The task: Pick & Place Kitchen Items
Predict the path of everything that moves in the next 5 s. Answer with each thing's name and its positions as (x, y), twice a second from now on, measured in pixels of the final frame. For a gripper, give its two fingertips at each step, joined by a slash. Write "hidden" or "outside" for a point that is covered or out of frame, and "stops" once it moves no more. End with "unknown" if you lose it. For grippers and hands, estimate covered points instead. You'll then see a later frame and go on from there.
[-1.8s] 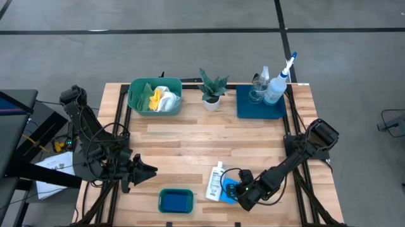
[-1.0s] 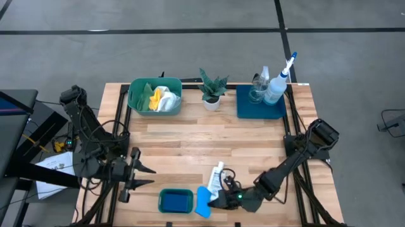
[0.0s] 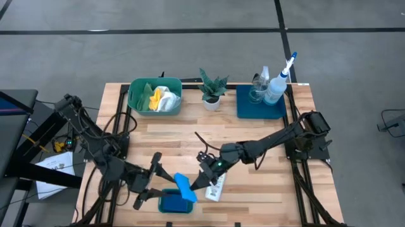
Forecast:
blue sponge: (185, 187) (185, 187) (184, 185) (183, 183) (180, 182) (166, 195) (167, 207) (172, 207) (175, 203) stops
robot's left gripper: (176, 181)/(171, 194) (180, 178)/(175, 191) (182, 177)/(177, 188) (181, 179)/(180, 182) (176, 180)/(176, 181) (163, 191)/(163, 192) (160, 206)/(160, 206) (175, 203)/(175, 203) stops
robot's right gripper: (190, 191)/(190, 191) (190, 191)/(190, 191) (188, 189)/(188, 189) (187, 185)/(187, 185) (182, 174)/(183, 175) (181, 166)/(185, 166) (188, 174)/(192, 173) (207, 193)/(210, 191) (222, 205)/(224, 202) stops

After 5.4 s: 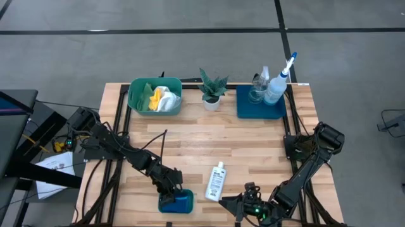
robot's left gripper: (174, 202)/(174, 202) (174, 200)/(174, 204) (174, 195)/(174, 201) (177, 187)/(174, 194) (165, 183)/(159, 191) (143, 200)/(135, 207) (142, 162)/(141, 164) (147, 148)/(147, 149) (149, 161)/(149, 161) (148, 157)/(148, 157) (153, 149)/(153, 149)
robot's right gripper: (220, 202)/(223, 199) (220, 202)/(223, 200) (220, 202)/(223, 200) (218, 200)/(221, 197) (214, 187)/(219, 186) (210, 176)/(215, 176) (206, 166)/(211, 167) (200, 154)/(204, 157) (202, 145)/(205, 148) stops

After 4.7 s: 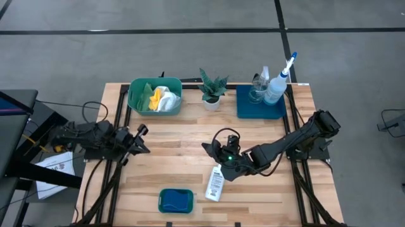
white labelled bottle: (216, 182) (216, 182) (216, 182) (216, 182) (216, 182) (216, 182) (216, 182) (211, 177) (206, 172) (200, 151) (199, 137)
robot's left gripper: (150, 153)/(150, 153) (156, 147)/(156, 147) (156, 148)/(156, 148) (157, 148)/(157, 148) (159, 149)/(159, 149) stops
robot's right gripper: (203, 144)/(205, 146) (204, 147)/(206, 149) (205, 156)/(209, 159) (212, 168)/(217, 170) (219, 163)/(229, 166) (216, 165)/(227, 169) (217, 166)/(227, 169) (218, 167)/(222, 168) (210, 154)/(213, 156) (199, 136)/(204, 136) (196, 125)/(200, 124)

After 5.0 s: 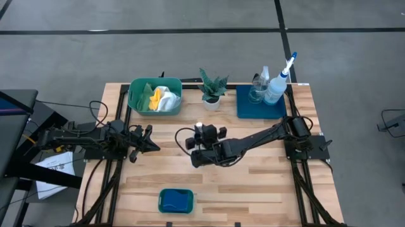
white labelled bottle: (199, 137) (201, 127) (203, 126) (203, 128) stops
robot's right gripper: (196, 125)/(200, 124) (200, 116)/(204, 115) (201, 117)/(206, 116) (200, 120)/(205, 120) (196, 122)/(208, 120) (191, 124)/(205, 121) (186, 130)/(200, 127) (177, 142)/(191, 136) (193, 89)/(208, 89) (170, 87)/(177, 80) (191, 123)/(194, 108)

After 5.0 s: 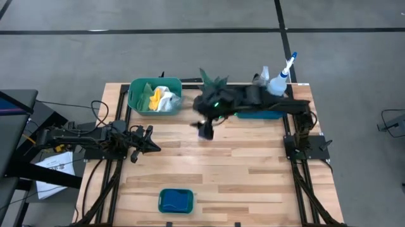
white labelled bottle: (204, 130) (204, 130) (204, 130) (204, 130) (204, 130) (204, 130) (204, 130) (204, 131) (205, 132) (207, 137) (210, 145)
robot's right gripper: (191, 123)/(194, 108) (192, 133)/(193, 118) (201, 127)/(201, 114) (201, 130)/(201, 117) (202, 130)/(203, 118) (202, 130)/(204, 118) (203, 128)/(204, 119) (202, 126)/(203, 121) (202, 127)/(204, 123) (206, 135)/(209, 131) (209, 143)/(213, 140)

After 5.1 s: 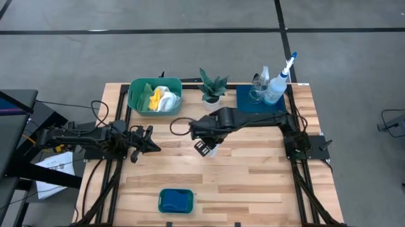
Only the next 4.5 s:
white labelled bottle: (211, 146) (215, 128) (214, 115) (216, 110) (219, 105) (222, 110) (241, 123) (256, 115) (259, 100) (261, 96)
robot's right gripper: (210, 142)/(214, 139) (216, 123)/(221, 121) (220, 110)/(224, 108) (220, 108)/(224, 106) (225, 98)/(228, 95) (230, 95)/(233, 93) (247, 131)/(251, 130) (264, 106)/(269, 105) (259, 92)/(263, 90) (260, 90)/(263, 87)

